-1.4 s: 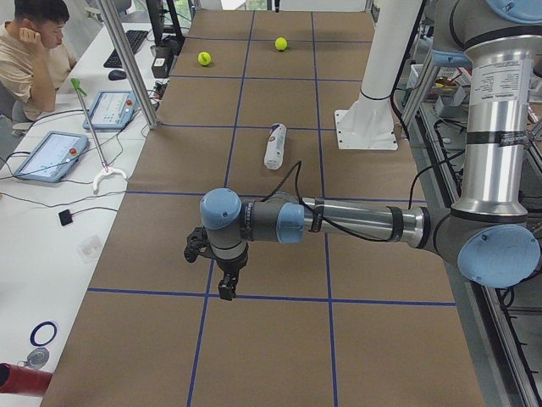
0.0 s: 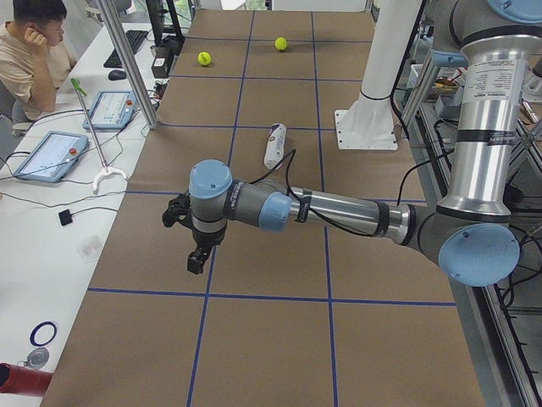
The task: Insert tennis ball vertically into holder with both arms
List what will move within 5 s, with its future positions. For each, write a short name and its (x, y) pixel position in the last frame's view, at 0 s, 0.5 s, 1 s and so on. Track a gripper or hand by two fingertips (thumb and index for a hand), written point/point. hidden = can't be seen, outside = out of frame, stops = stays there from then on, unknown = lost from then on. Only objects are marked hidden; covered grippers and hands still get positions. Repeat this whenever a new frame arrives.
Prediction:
person's hand: (32, 33)/(26, 31) (31, 33)/(25, 31) (30, 34)/(24, 31) (35, 35)/(32, 31) (47, 36)/(48, 31) (52, 37)/(55, 31) (50, 36)/(52, 30) stops
robot's left gripper: (200, 270)/(216, 245) (177, 248)/(197, 225) (177, 207)/(199, 190) (193, 148)/(216, 138) (224, 121)/(245, 115) (248, 114)/(269, 112) (259, 118)/(279, 122) (266, 119)/(285, 123) (266, 122)/(284, 126) (266, 127)/(285, 131) (267, 129)/(286, 132)

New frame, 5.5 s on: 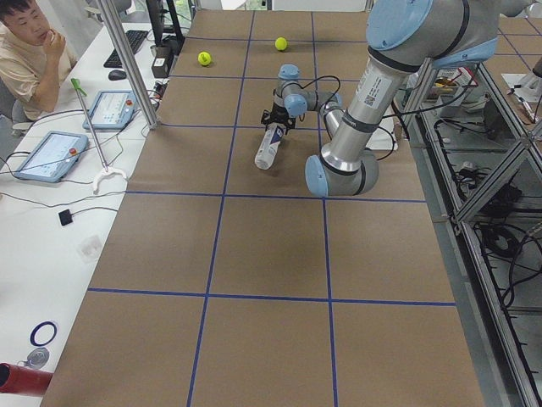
clear tennis ball can: (270, 146) (270, 146) (270, 146) (267, 138) (261, 122) (255, 107) (252, 91) (252, 81) (245, 88) (239, 95) (234, 101)
person's hand: (47, 36)/(50, 30) (48, 36)/(50, 30) (48, 37)/(51, 32) (45, 38)/(47, 32) (37, 38)/(38, 30) (29, 38)/(29, 28) (25, 40)/(25, 30) (25, 43)/(28, 35) (20, 42)/(23, 35) (16, 41)/(17, 34) (12, 40)/(13, 34)
robot's left gripper: (267, 131)/(285, 134) (267, 132)/(285, 136) (266, 131)/(284, 136) (267, 129)/(282, 134) (265, 115)/(280, 120) (253, 91)/(269, 95) (247, 65)/(264, 67) (240, 51)/(257, 49) (223, 49)/(240, 44) (218, 68)/(234, 61) (223, 90)/(238, 82)

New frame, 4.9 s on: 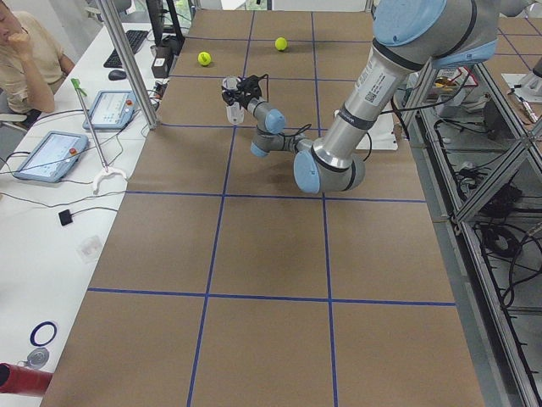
yellow tennis ball: (281, 44) (281, 44) (281, 44) (281, 44) (281, 44) (281, 44) (281, 44) (281, 43) (278, 41) (270, 37) (261, 36)
robot's left gripper: (223, 87)/(238, 80) (226, 92)/(241, 85) (228, 92)/(243, 85) (228, 91)/(243, 84) (228, 91)/(243, 84) (228, 91)/(243, 84) (228, 92)/(243, 84) (228, 93)/(244, 86) (229, 97)/(245, 90) (234, 99)/(251, 92) (235, 99)/(252, 92)
robot's right gripper: (259, 6)/outside (259, 11)/(259, 5) (263, 21)/(265, 15) (274, 31)/(276, 25) (279, 40)/(281, 33) (281, 44)/(282, 37) (283, 48)/(283, 40) (283, 49)/(283, 44) (281, 48)/(281, 43) (274, 40)/(274, 36) (254, 38)/(256, 34)

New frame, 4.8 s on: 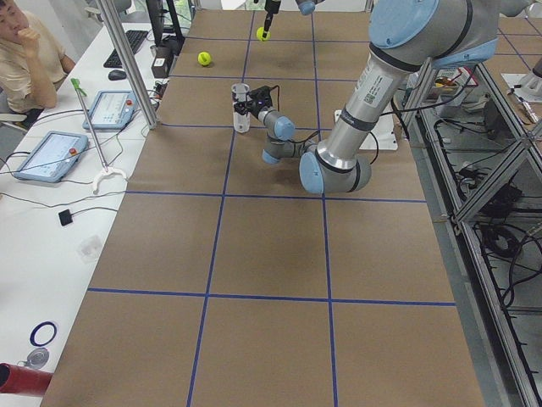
yellow tennis ball: (263, 34) (257, 38) (251, 42) (244, 45) (242, 54) (239, 64) (237, 74) (237, 83) (237, 91) stops
robot's right gripper: (264, 38)/(265, 34) (244, 38)/(248, 34) (241, 41)/(245, 38) (243, 48)/(248, 46) (247, 62)/(252, 58) (239, 76)/(245, 70) (235, 80)/(242, 74) (237, 84)/(243, 77) (236, 84)/(245, 74) (237, 83)/(245, 74) (233, 78)/(241, 69)

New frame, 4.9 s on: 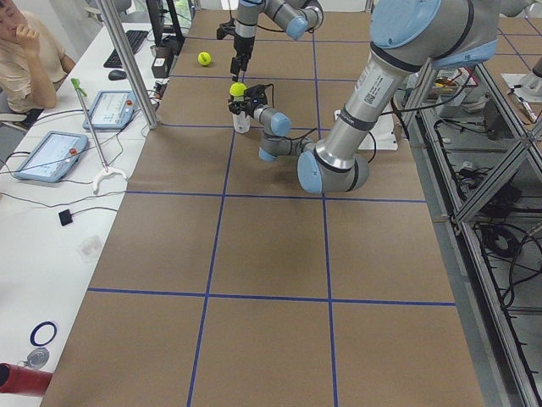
yellow tennis ball with logo: (204, 58) (204, 58) (204, 58) (204, 58) (204, 58) (204, 58) (204, 58) (204, 58) (203, 55) (201, 50) (202, 47)
robot's right gripper: (235, 81)/(243, 71) (219, 58)/(225, 49) (208, 42)/(211, 33) (206, 47)/(207, 39) (208, 57)/(208, 48) (208, 63)/(209, 54) (206, 64)/(206, 53) (205, 65)/(206, 55) (204, 63)/(204, 55) (199, 56)/(201, 50) (200, 50)/(203, 45)

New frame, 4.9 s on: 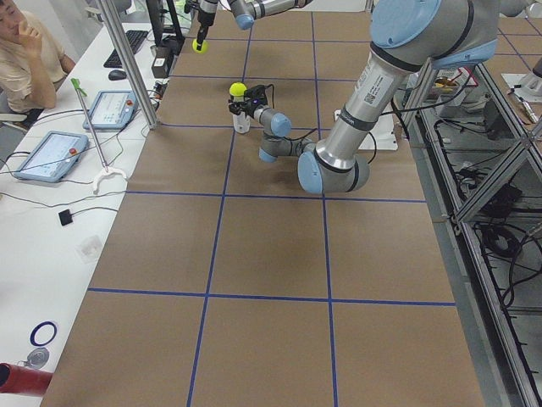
yellow tennis ball: (238, 91) (238, 91) (238, 91) (238, 91) (239, 99) (241, 118) (241, 122) stops
yellow tennis ball with logo: (200, 46) (212, 51) (224, 56) (234, 66) (240, 75) (240, 84) (240, 100) (240, 113) stops
robot's left gripper: (230, 101)/(246, 94) (230, 100)/(246, 93) (230, 100)/(246, 93) (230, 100)/(247, 93) (230, 100)/(246, 93) (230, 100)/(247, 93) (230, 100)/(247, 93) (230, 100)/(247, 93) (230, 99)/(246, 92) (224, 90)/(242, 83) (213, 89)/(232, 83)
robot's right gripper: (200, 51)/(202, 45) (207, 52)/(209, 48) (223, 61)/(226, 57) (235, 72)/(238, 65) (239, 82)/(242, 75) (239, 86)/(242, 78) (239, 87)/(242, 79) (239, 87)/(243, 77) (237, 85)/(241, 74) (227, 65)/(231, 56) (222, 38)/(223, 29)

